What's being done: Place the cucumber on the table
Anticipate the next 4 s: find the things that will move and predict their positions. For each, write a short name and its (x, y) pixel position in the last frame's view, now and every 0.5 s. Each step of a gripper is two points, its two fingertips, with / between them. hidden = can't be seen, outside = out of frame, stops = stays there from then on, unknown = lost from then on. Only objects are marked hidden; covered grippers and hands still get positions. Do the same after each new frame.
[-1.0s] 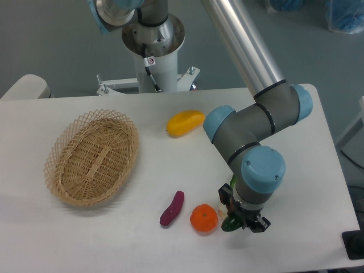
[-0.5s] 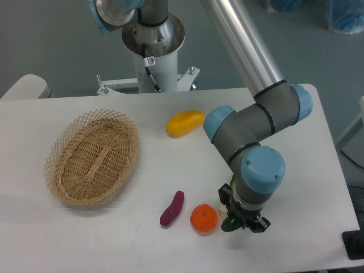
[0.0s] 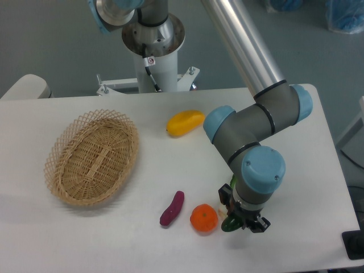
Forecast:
dark green cucumber: (244, 213) (238, 204) (225, 185) (210, 171) (199, 169) (192, 167) stops
gripper: (241, 222)/(235, 217) (238, 218)/(232, 213) (224, 197)/(218, 192) (199, 172)/(194, 167) (188, 170)/(182, 163) (194, 177)/(174, 156) (202, 185)/(182, 163) (220, 204)/(198, 181) (247, 220)/(223, 194)

